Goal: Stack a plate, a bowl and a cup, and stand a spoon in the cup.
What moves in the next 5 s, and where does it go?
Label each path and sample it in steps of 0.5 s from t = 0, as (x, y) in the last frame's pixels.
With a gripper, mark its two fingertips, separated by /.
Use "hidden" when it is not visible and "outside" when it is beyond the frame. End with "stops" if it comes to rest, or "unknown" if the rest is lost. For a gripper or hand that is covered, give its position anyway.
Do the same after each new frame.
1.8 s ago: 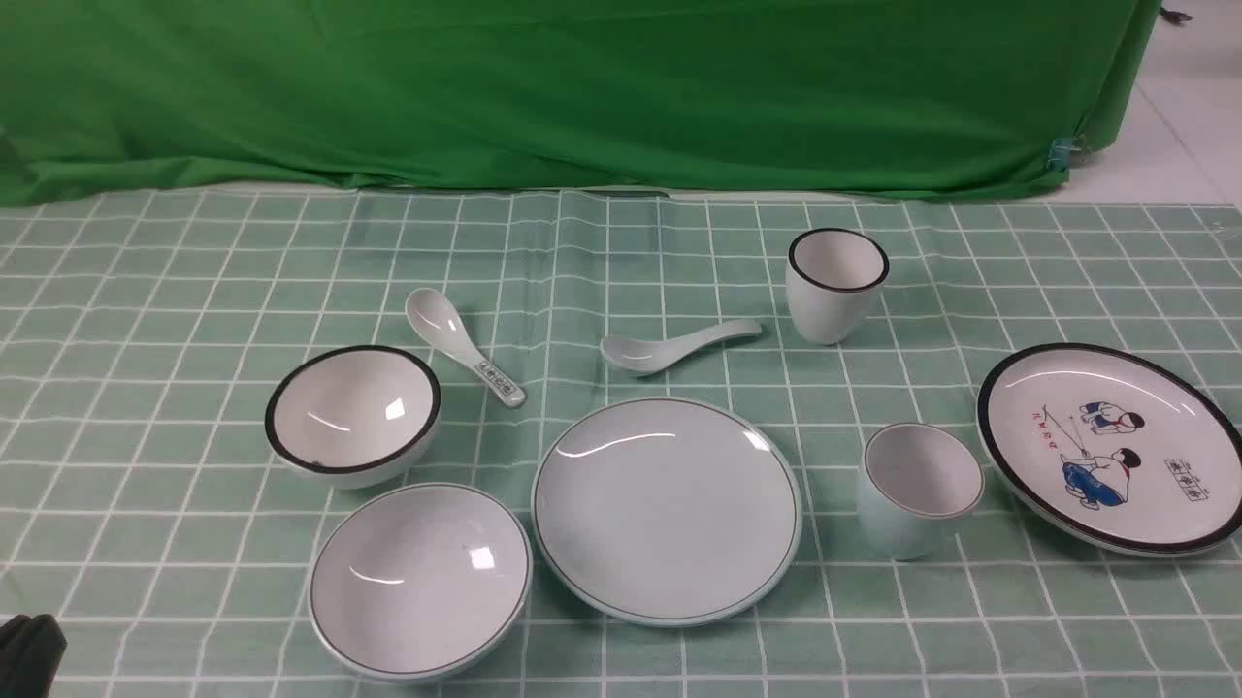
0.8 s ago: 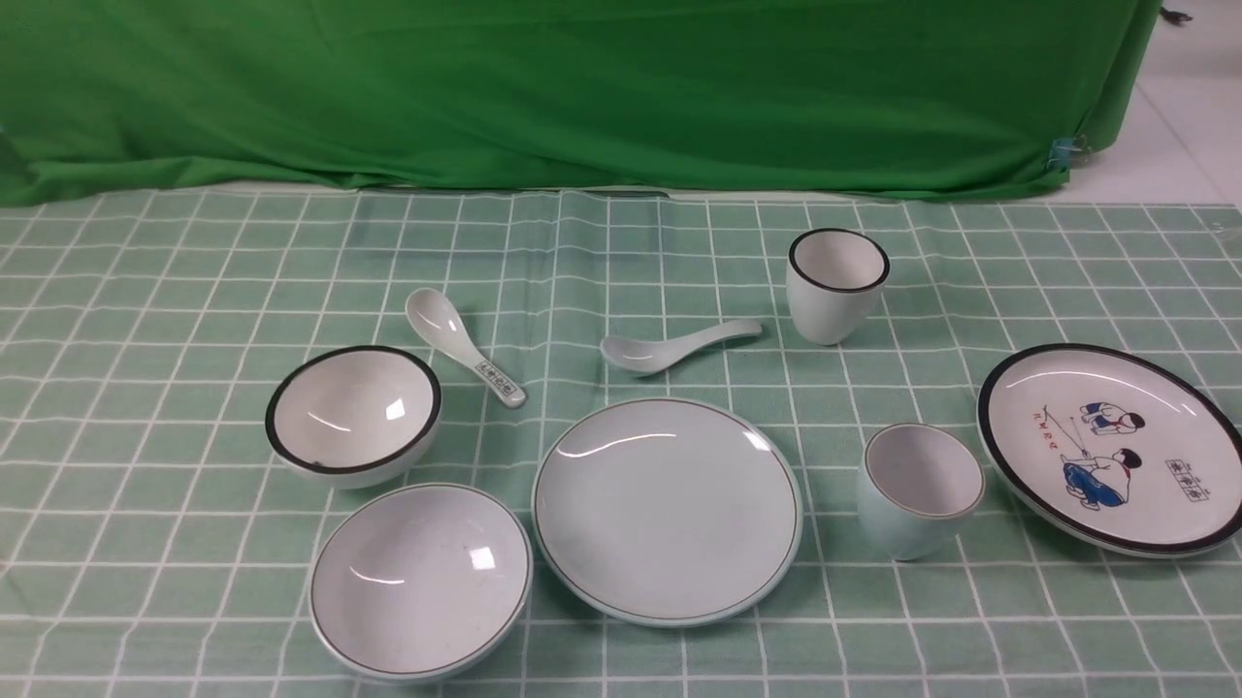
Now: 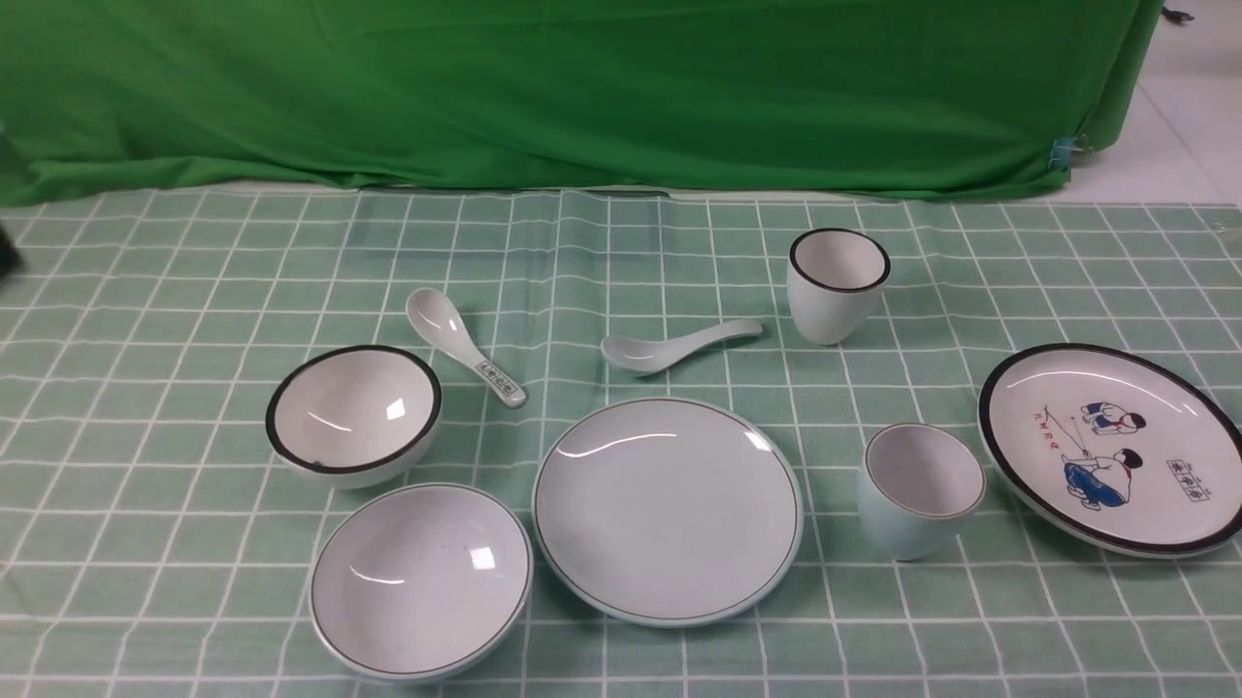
pale blue bowl: (421, 582) (421, 582) (477, 514) (532, 446) (597, 408) (676, 479) (673, 493) stops
pale blue cup: (920, 491) (920, 491) (920, 491) (920, 491) (920, 491) (920, 491) (920, 491) (905, 461) (828, 357) (736, 429) (681, 471)
robot's left gripper: outside (311, 535)/(311, 535) (305, 559)/(359, 561) (317, 560)/(321, 560) (519, 422)/(523, 421) (594, 477)/(598, 477) (586, 489)/(601, 488) (531, 418)/(570, 425) (377, 445)/(378, 446) (342, 562)/(343, 562) (340, 560)/(342, 560)
robot's right gripper: outside outside (1239, 549)/outside (1233, 530)/(1237, 529) outside (1194, 407)/(1201, 405) (985, 448)/(1039, 443) (940, 472)/(973, 468) (821, 330)/(832, 328) (720, 441)/(732, 436) (704, 309)/(756, 293)

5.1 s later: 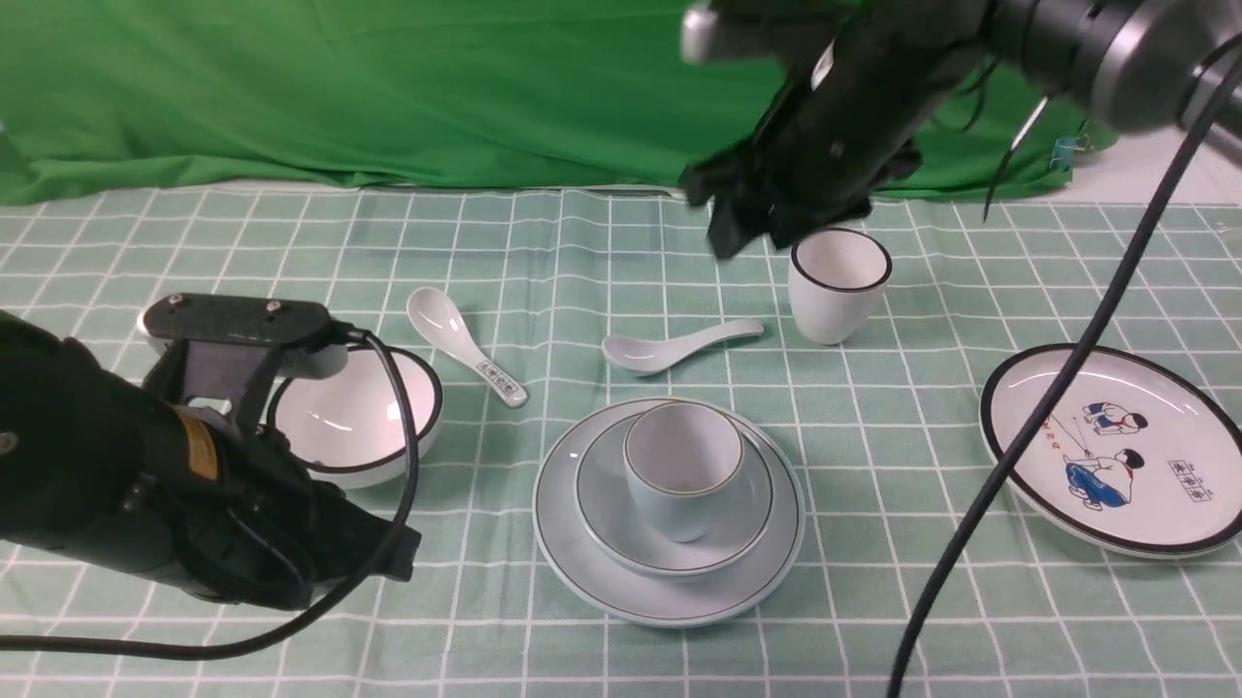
plain pale ceramic spoon: (677, 347) (677, 347) (677, 347) (677, 347) (677, 347) (677, 347) (677, 347) (677, 347) (634, 244) (634, 231) (645, 240)
robot's left gripper: (339, 563)/(340, 563) (340, 565)/(342, 565) (371, 399)/(373, 400) (653, 176)/(654, 177) (748, 278)/(751, 280) (707, 291)/(748, 333) (694, 304)/(739, 347) (692, 330)/(731, 366) (654, 252)/(666, 261) outside (610, 82)/(630, 90)
robot's right gripper: (714, 257)/(768, 247) (681, 310)/(726, 304) (803, 145)/(810, 142) (1177, 182)/(1181, 181) outside outside outside outside outside outside outside

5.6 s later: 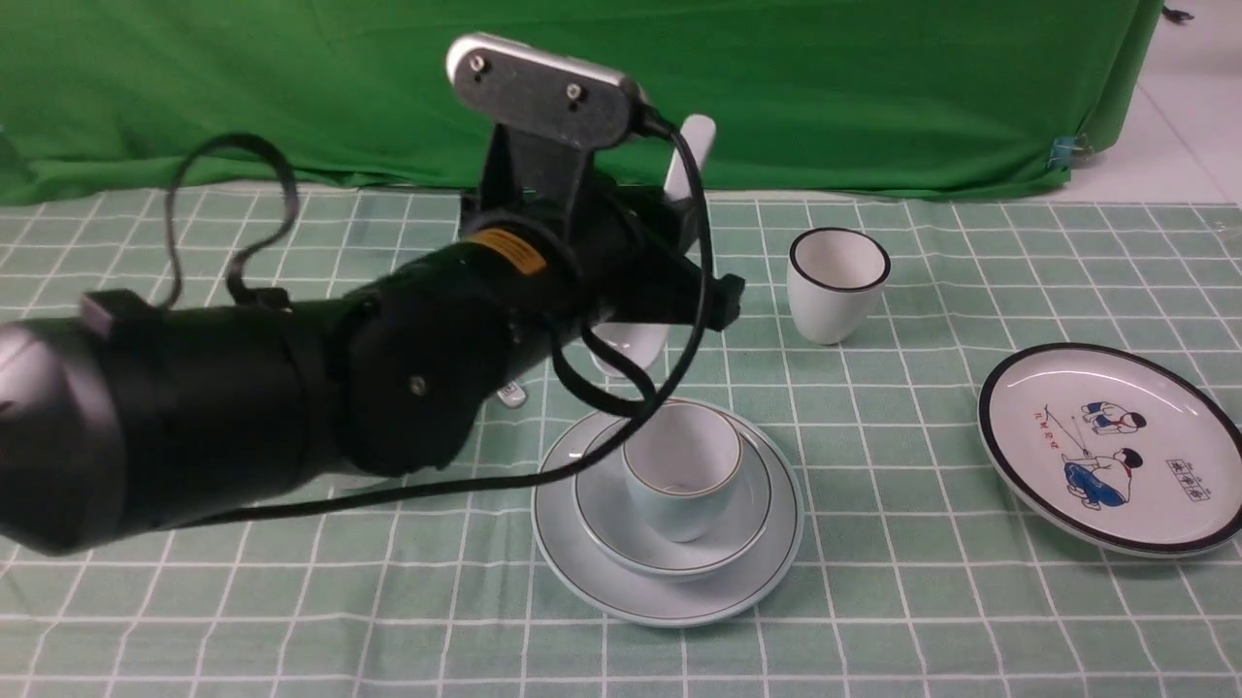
plain pale ceramic spoon: (658, 252) (672, 310) (686, 368) (689, 396) (689, 411) stops
robot's left gripper: (671, 212)/(691, 219) (711, 285)/(730, 290) (709, 315)/(733, 320) (690, 351)/(726, 361) (553, 368)/(553, 368) (342, 588)/(342, 588) (306, 599)/(308, 600) (242, 559)/(244, 561) (40, 614)/(43, 614) (50, 634)/(53, 634) (50, 634)/(53, 634)

